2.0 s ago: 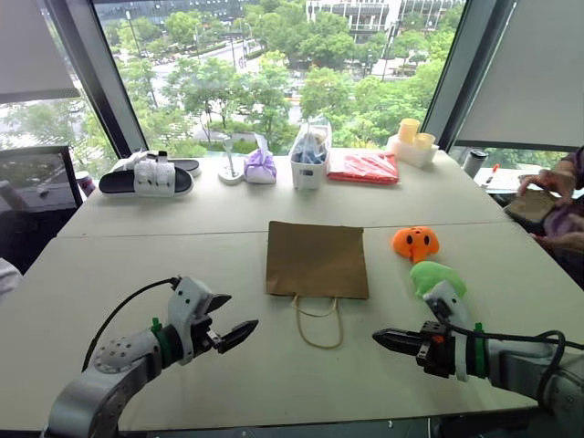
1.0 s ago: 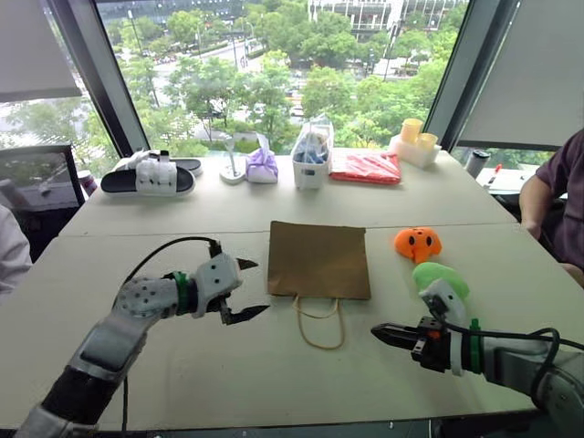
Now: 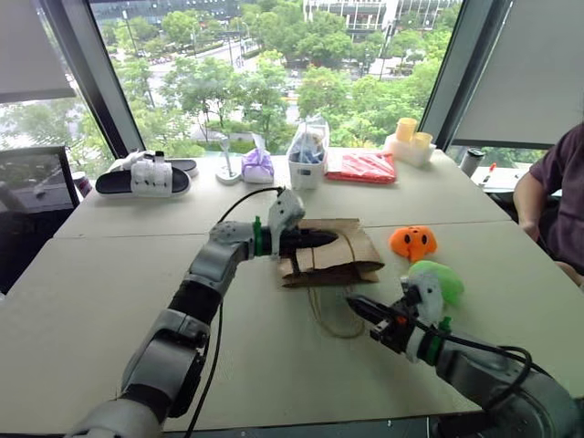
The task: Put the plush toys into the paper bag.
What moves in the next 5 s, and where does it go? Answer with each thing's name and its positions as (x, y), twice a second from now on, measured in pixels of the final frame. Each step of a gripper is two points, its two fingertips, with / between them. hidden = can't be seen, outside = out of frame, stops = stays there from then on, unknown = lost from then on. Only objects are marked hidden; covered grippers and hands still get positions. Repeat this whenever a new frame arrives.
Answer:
brown paper bag: (327, 254) (330, 248) (328, 247) (329, 240) (326, 243) (327, 239) (330, 239) (331, 242) (334, 249) stops
green plush toy: (436, 283) (434, 282) (432, 281) (431, 281) (431, 281) (432, 279) (434, 275) (416, 268) (369, 252) (346, 259) (338, 257)
left gripper: (338, 235)/(338, 238) (352, 216)/(352, 219) (362, 202)/(362, 205) (370, 194)/(370, 197) (348, 199)/(348, 202) (351, 202)/(351, 205) (359, 205)/(359, 208) (360, 202)/(360, 204) (372, 195)/(372, 198) (359, 193)/(359, 196) (351, 195)/(351, 198)
right gripper: (346, 299)/(348, 297) (333, 275)/(335, 273) (323, 262)/(326, 260) (318, 256)/(323, 254) (325, 263)/(339, 257) (360, 273)/(382, 263) (412, 279)/(440, 266) (406, 270)/(419, 263) (356, 257)/(366, 248) (333, 264)/(356, 243) (403, 223)/(436, 218)

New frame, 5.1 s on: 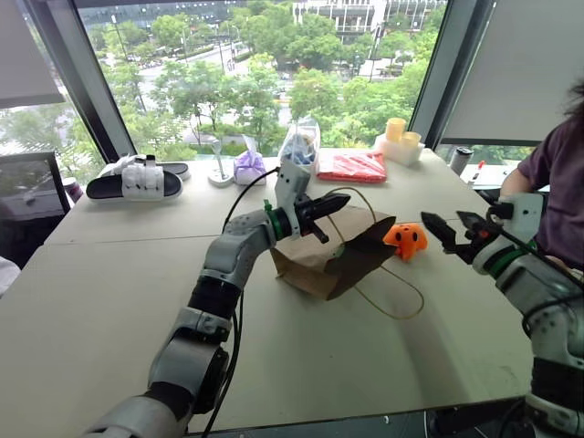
brown paper bag: (332, 252) (332, 250) (330, 248) (329, 248) (328, 247) (327, 245) (328, 244) (331, 238) (340, 236) (329, 251) (329, 251)
orange plush toy: (408, 240) (410, 239) (406, 238) (379, 239) (351, 241) (340, 238) (339, 237) (340, 230) (354, 227) hidden hidden
left gripper: (350, 195)/(350, 198) (348, 193)/(348, 196) (347, 191)/(347, 194) (350, 183)/(350, 186) (354, 176)/(354, 178) (349, 169)/(350, 172) (347, 169)/(348, 171) (343, 163)/(344, 166) (327, 155)/(328, 158) (309, 181)/(312, 184) (274, 200)/(284, 203)
right gripper: (421, 213)/(456, 212) (413, 227)/(440, 223) (396, 235)/(415, 229) (368, 242)/(384, 234) (341, 250)/(354, 240) (353, 255)/(378, 245) (411, 265)/(438, 268) (410, 246)/(422, 246) (413, 208)/(416, 206) (382, 202)/(385, 200) (369, 238)/(373, 235)

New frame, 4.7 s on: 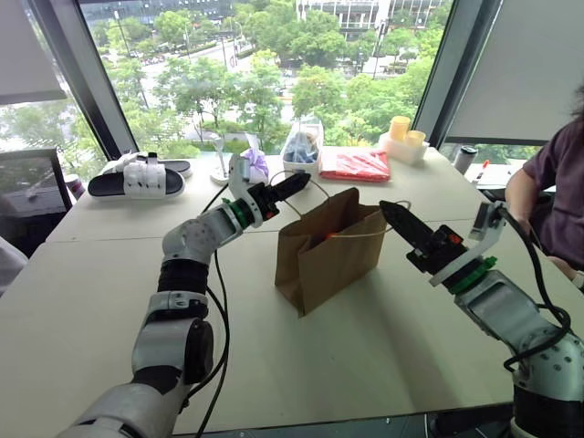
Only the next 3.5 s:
brown paper bag: (329, 251) (329, 251) (331, 251) (332, 252) (334, 251) (343, 246) (349, 244) (344, 244)
left gripper: (305, 172)/(311, 175) (258, 214)/(270, 217) (271, 233)/(289, 253) (293, 240)/(314, 269) (303, 249)/(311, 259) (311, 232)/(313, 235) (314, 229)/(316, 231) (291, 208)/(303, 234)
right gripper: (379, 203)/(384, 201) (364, 255)/(368, 252) (336, 264)/(339, 261) (322, 261)/(325, 258) (326, 264)/(329, 261) (342, 272)/(344, 269) (352, 282)/(354, 279) (356, 281)/(357, 278)

